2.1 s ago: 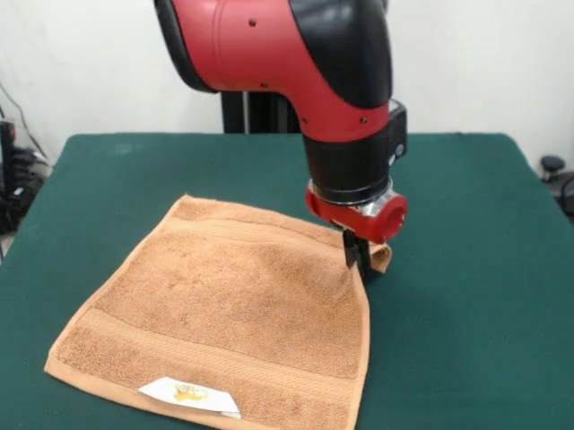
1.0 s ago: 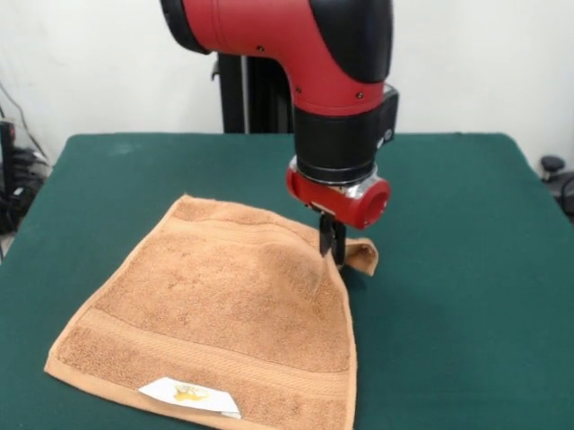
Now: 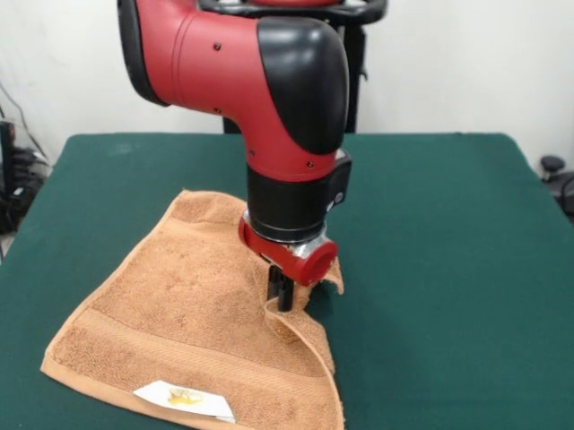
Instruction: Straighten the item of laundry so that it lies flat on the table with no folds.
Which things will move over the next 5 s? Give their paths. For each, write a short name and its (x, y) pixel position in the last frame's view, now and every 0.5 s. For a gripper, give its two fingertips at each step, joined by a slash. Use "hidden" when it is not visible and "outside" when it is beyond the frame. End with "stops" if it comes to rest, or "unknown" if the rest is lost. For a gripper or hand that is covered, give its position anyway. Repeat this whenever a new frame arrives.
orange towel: (210, 321) (210, 321) (212, 321) (213, 322) (218, 321) (224, 323) (227, 323) (230, 322) (234, 318) (236, 311) (238, 306)
gripper: (280, 311)/(280, 311) (281, 311)/(281, 311) (283, 310)/(283, 310) (287, 308)/(287, 308) (306, 304)/(306, 304) (349, 307)/(349, 307) (363, 305)/(363, 305) (371, 303)/(371, 303) (385, 291)/(385, 291) (381, 266)/(381, 266) (373, 261)/(373, 261)

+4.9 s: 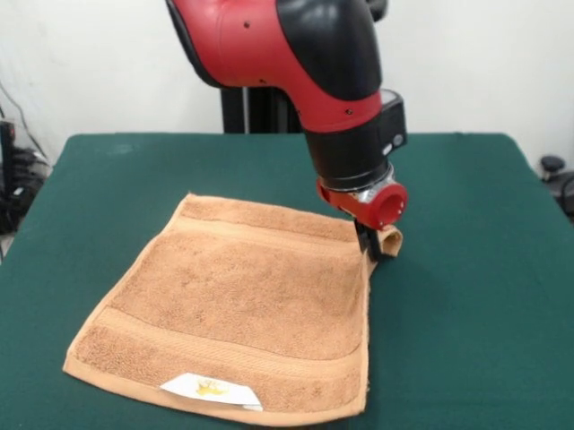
gripper: (373, 259)/(373, 259) (375, 272)/(375, 272) (381, 285)/(381, 285) (384, 287)/(384, 287) (384, 288)/(384, 288) (385, 289)/(385, 289) (384, 289)/(384, 289) (384, 290)/(384, 290) (385, 289)/(385, 289) (407, 305)/(381, 288) (407, 305)/(381, 288)

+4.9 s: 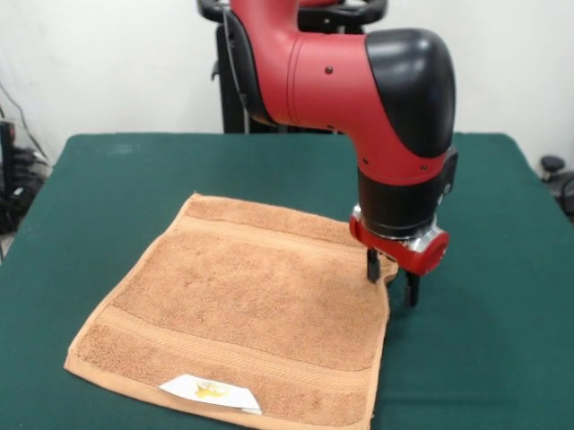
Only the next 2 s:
gripper: (407, 305)/(381, 288) (405, 305)/(379, 287) (383, 307)/(358, 289) (341, 296)/(318, 279) (332, 289)/(309, 272)

